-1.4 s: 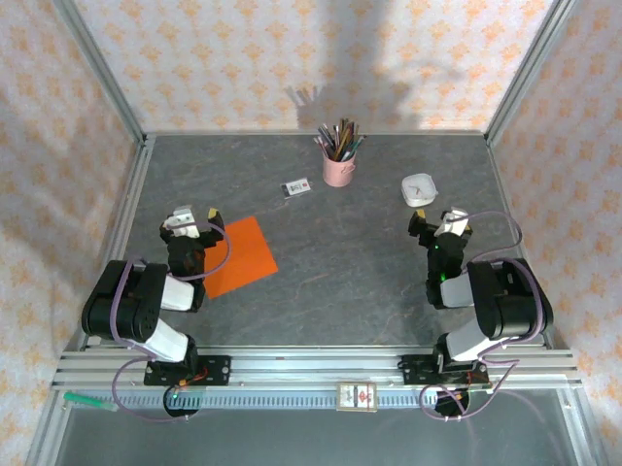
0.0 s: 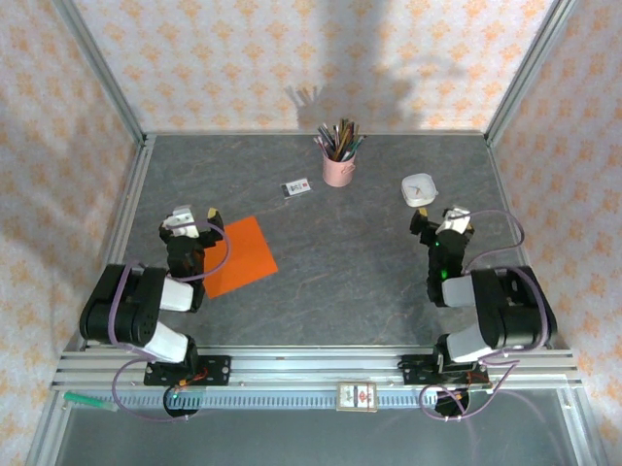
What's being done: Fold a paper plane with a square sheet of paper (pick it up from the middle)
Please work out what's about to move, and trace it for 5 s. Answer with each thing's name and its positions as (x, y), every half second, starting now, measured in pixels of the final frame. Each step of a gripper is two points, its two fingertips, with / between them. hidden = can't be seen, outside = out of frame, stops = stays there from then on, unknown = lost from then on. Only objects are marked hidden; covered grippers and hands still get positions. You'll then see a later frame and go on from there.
orange square paper sheet: (233, 256) (233, 256) (233, 256) (233, 256) (239, 257) (267, 260) (286, 263) stops
robot's left gripper: (175, 217)/(209, 210) (177, 209)/(207, 190) (194, 233)/(227, 218) (213, 248)/(246, 236) (215, 256)/(246, 244) (238, 250)/(270, 245) (271, 250)/(303, 254) (270, 253)/(302, 258) (272, 254)/(304, 261) stops
robot's right gripper: (426, 210)/(458, 220) (434, 171)/(464, 190) (373, 193)/(405, 203) (358, 198)/(390, 204) (357, 205)/(390, 209) (361, 204)/(394, 208) (366, 206)/(400, 211) (366, 207)/(400, 213) (366, 213)/(400, 219) stops

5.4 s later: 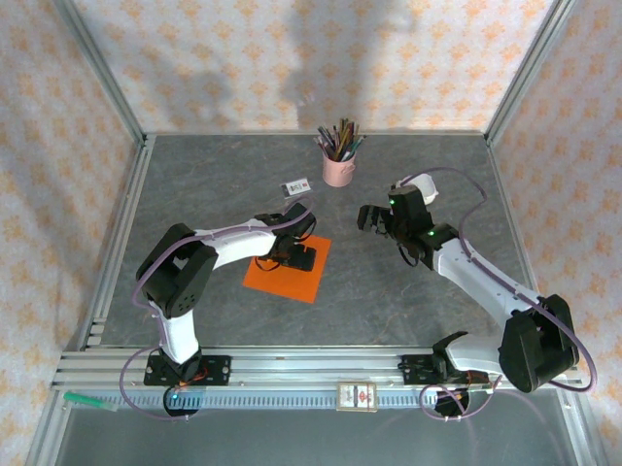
orange square paper sheet: (289, 264) (289, 264) (289, 263) (291, 263) (294, 263) (316, 261) (325, 272) (320, 284) stops
robot's left gripper: (275, 256)/(305, 263) (274, 256)/(305, 262) (274, 256)/(305, 262) (277, 256)/(304, 261) (287, 258)/(303, 260) (319, 247)/(326, 246) (316, 272)/(322, 270) (313, 281)/(319, 278) (311, 284)/(317, 282) stops
robot's right gripper: (366, 215)/(400, 220) (366, 215)/(400, 220) (367, 217)/(400, 223) (367, 217)/(400, 223) (367, 217)/(400, 223) (357, 211)/(389, 214) (347, 242)/(370, 243) (335, 280)/(341, 281) (327, 283)/(332, 283) stops

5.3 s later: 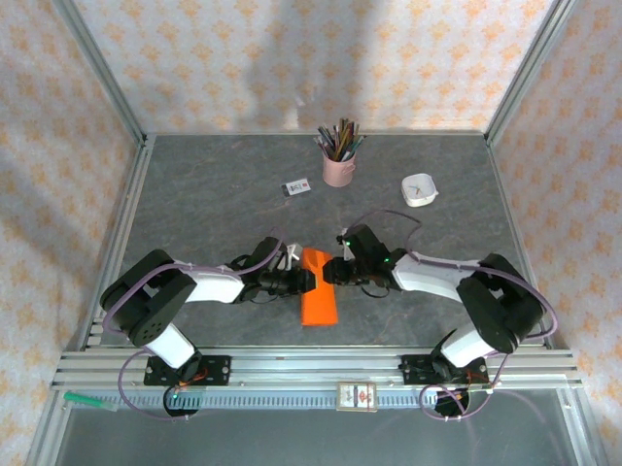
robot's right gripper: (325, 275)/(334, 275) (329, 279)/(336, 279) (332, 305)/(335, 305) (327, 309)/(330, 309) (322, 311)/(324, 312) (318, 311)/(321, 311) (318, 304)/(323, 305) (324, 306)/(328, 306) (324, 313)/(328, 313) stops

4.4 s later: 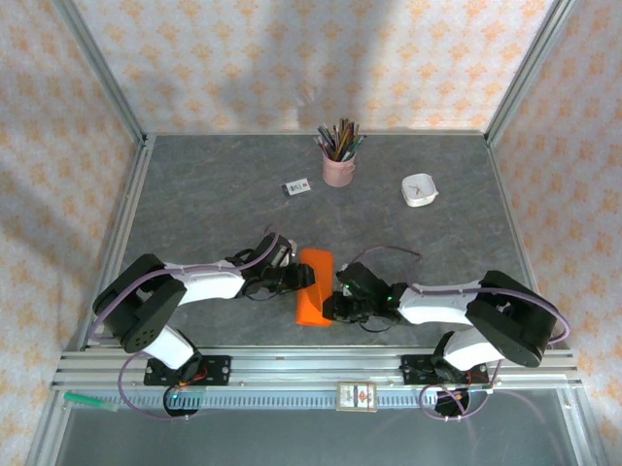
robot's right gripper: (323, 312)/(327, 313) (323, 312)/(327, 313) (327, 293)/(335, 294) (327, 267)/(335, 270) (325, 263)/(333, 265) (325, 263)/(333, 265) (325, 263)/(333, 265) (325, 263)/(333, 265) (324, 254)/(331, 256) (328, 281)/(328, 281) (326, 284)/(326, 284)

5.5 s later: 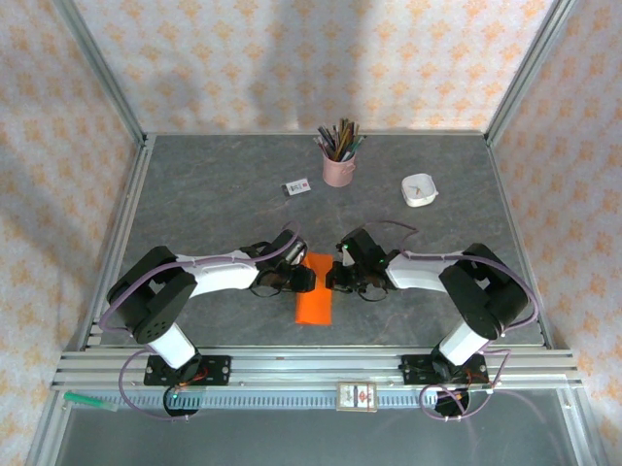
robot's left gripper: (299, 285)/(311, 286) (299, 283)/(314, 284) (293, 271)/(312, 271) (311, 269)/(320, 269) (303, 284)/(308, 283) (299, 284)/(305, 283) (300, 291)/(305, 290) (301, 290)/(307, 288) (299, 302)/(305, 301) stops

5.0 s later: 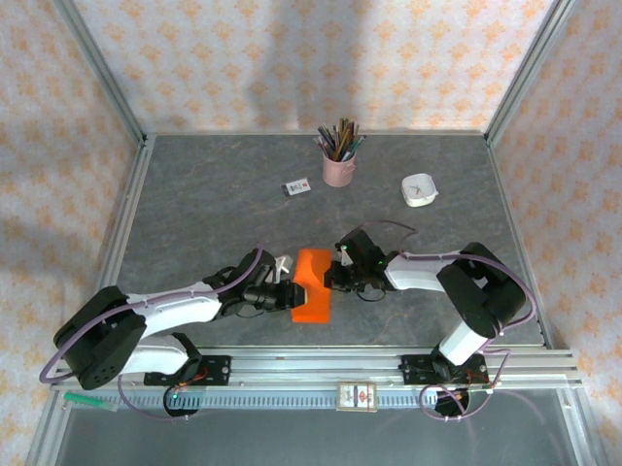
robot's left gripper: (301, 300)/(307, 299) (295, 311)/(302, 310) (294, 315)/(300, 314) (293, 318)/(300, 316) (297, 285)/(303, 283) (300, 271)/(306, 270) (305, 262)/(312, 261) (303, 260)/(310, 258) (302, 255)/(308, 253) (301, 249)/(308, 247) (295, 292)/(296, 292)

